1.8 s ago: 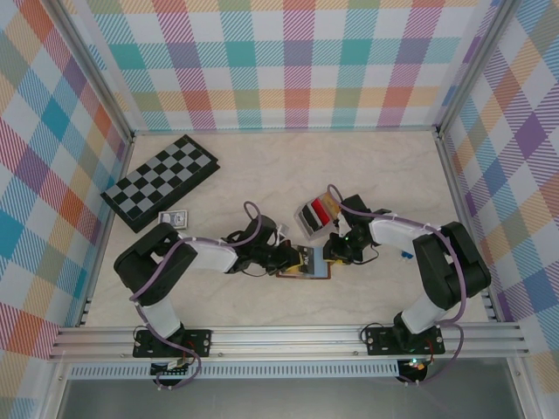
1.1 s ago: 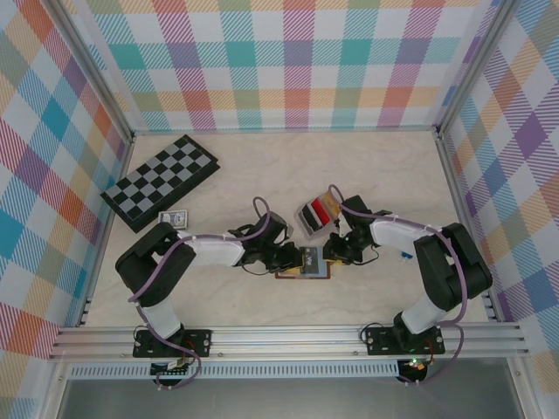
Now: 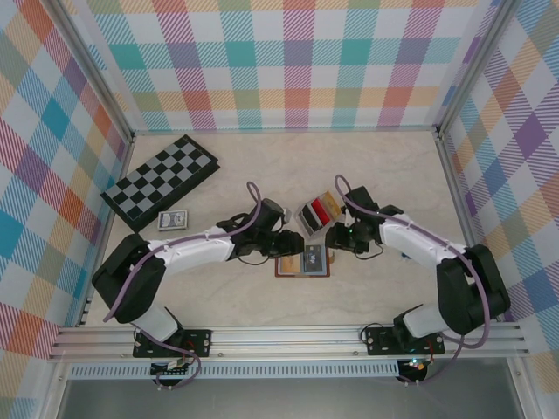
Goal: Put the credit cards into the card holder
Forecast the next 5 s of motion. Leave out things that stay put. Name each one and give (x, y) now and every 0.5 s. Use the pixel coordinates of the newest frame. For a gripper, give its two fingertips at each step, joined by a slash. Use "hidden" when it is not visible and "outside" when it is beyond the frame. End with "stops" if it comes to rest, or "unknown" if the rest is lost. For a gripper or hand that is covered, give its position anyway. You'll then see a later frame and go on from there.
robot's left gripper: (293, 249)/(302, 248) (295, 218)/(306, 212) (296, 224)/(306, 219) (298, 223)/(304, 220) (296, 224)/(303, 221) (283, 223)/(294, 217) (246, 225)/(257, 217) stops
robot's right gripper: (329, 244)/(342, 247) (333, 199)/(345, 200) (332, 204)/(345, 203) (323, 208)/(331, 207) (315, 213)/(323, 212) (309, 213)/(318, 212) (300, 222)/(311, 219) (304, 221)/(313, 216) (308, 217)/(315, 214) (311, 212)/(313, 212) (308, 219)/(318, 214)

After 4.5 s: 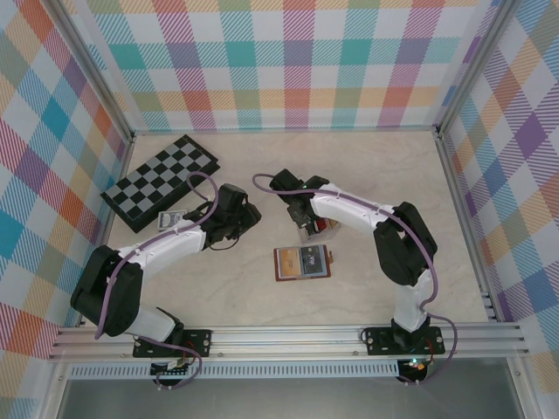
black credit card: (310, 225) (311, 225) (312, 225) (314, 224) (314, 224) (314, 224) (314, 224) (317, 225) (320, 225) (324, 224) (326, 221)
clear plastic card rack: (318, 222) (319, 221) (320, 221) (321, 221) (322, 221) (322, 221) (322, 221) (324, 221) (327, 221) (331, 220) (334, 218)
robot's right gripper: (311, 212)/(313, 212) (308, 219)/(318, 215) (311, 220)/(319, 216) (316, 216)/(323, 213) (313, 219)/(323, 214) (308, 217)/(320, 211) (309, 220)/(319, 215) (314, 219)/(320, 215) (318, 219)/(325, 215) (323, 216)/(327, 213) (325, 213)/(325, 213)

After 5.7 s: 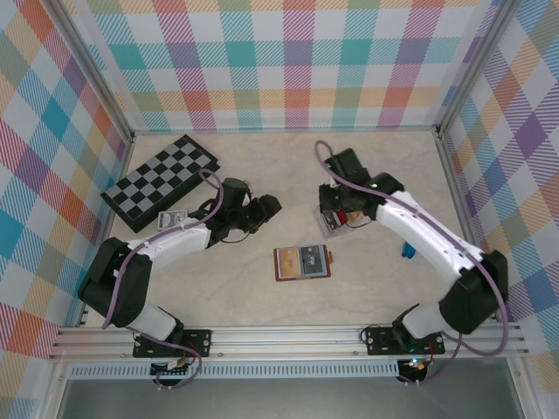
black VIP credit card: (312, 260) (312, 260) (312, 260) (312, 260) (312, 260) (312, 260) (312, 260) (310, 259) (294, 258) (292, 261) (291, 262)
black credit card: (328, 212) (319, 194) (316, 192) (319, 199) (319, 240) (324, 253) (327, 255) (325, 256) (318, 250) (320, 243) (314, 251)
robot's left gripper: (268, 218)/(279, 208) (303, 198)/(309, 188) (310, 188)/(310, 188) (309, 195)/(311, 191) (267, 241)/(280, 233) (265, 252)/(280, 246) (269, 258)/(282, 252) (273, 260)/(283, 257) (274, 260)/(282, 257) (263, 258)/(275, 254) (271, 259)/(284, 254)
robot's right gripper: (328, 198)/(328, 198) (324, 192)/(324, 192) (322, 190)/(323, 192) (320, 192)/(320, 192) (321, 243)/(321, 243) (324, 250)/(324, 250) (327, 251)/(327, 251) (325, 252)/(325, 252) (317, 246)/(318, 246) (334, 242)/(336, 242) (312, 253)/(312, 253)

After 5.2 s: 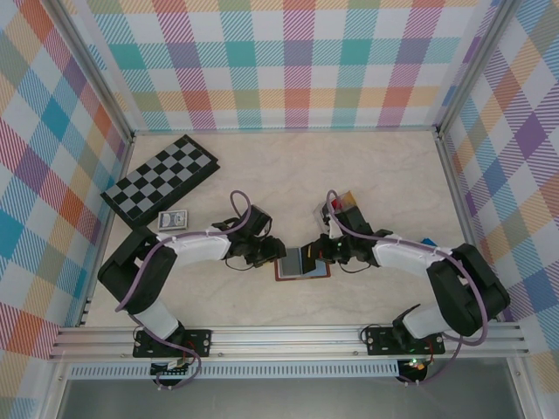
robot's right gripper: (309, 254)/(310, 254) (307, 257)/(307, 257) (305, 257)/(305, 257) (302, 256)/(302, 256) (298, 257)/(299, 258) (299, 260)/(304, 261) (307, 260)/(308, 260) (301, 258)/(301, 258) (302, 259)/(302, 259) (299, 259)/(300, 259) (302, 255)/(306, 257)

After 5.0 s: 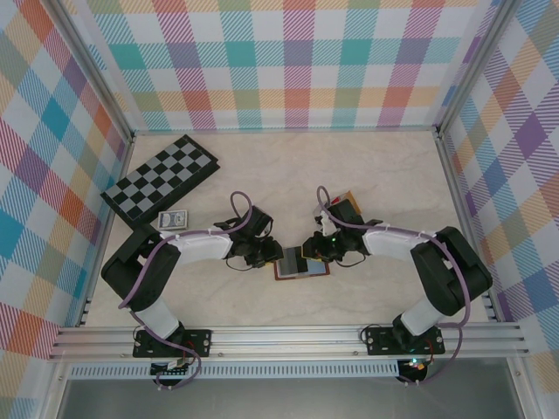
robot's left gripper: (274, 261)/(280, 258) (274, 261)/(281, 258) (274, 260)/(281, 258) (274, 260)/(280, 258) (271, 260)/(282, 256) (273, 261)/(285, 256) (279, 257)/(286, 253) (296, 245)/(304, 241) (306, 253)/(316, 249) (305, 253)/(312, 251) (305, 253)/(311, 251)
robot's right gripper: (302, 255)/(306, 257) (303, 260)/(304, 260) (297, 260)/(299, 261) (310, 259)/(313, 260) (319, 246)/(332, 246) (323, 254)/(337, 254) (324, 258)/(329, 258) (319, 260)/(324, 260) (329, 251)/(337, 253) (320, 251)/(331, 255) (325, 256)/(329, 257)

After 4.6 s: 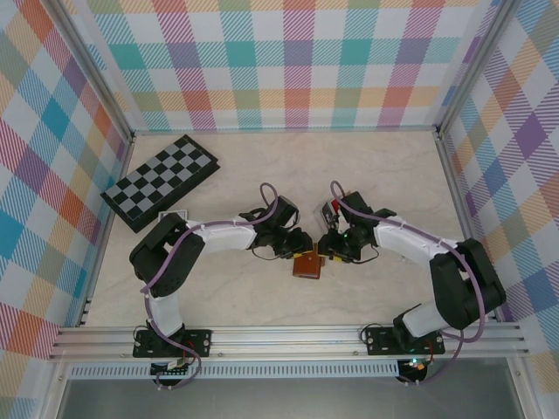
robot's left gripper: (305, 253)/(311, 251) (305, 253)/(311, 251) (305, 253)/(311, 251) (294, 248)/(305, 245) (285, 264)/(296, 262) (294, 262)/(302, 261) stops
robot's right gripper: (320, 254)/(330, 257) (327, 256)/(329, 257) (328, 256)/(330, 256) (327, 255)/(327, 255) (325, 253)/(325, 253) (315, 252)/(315, 252) stops

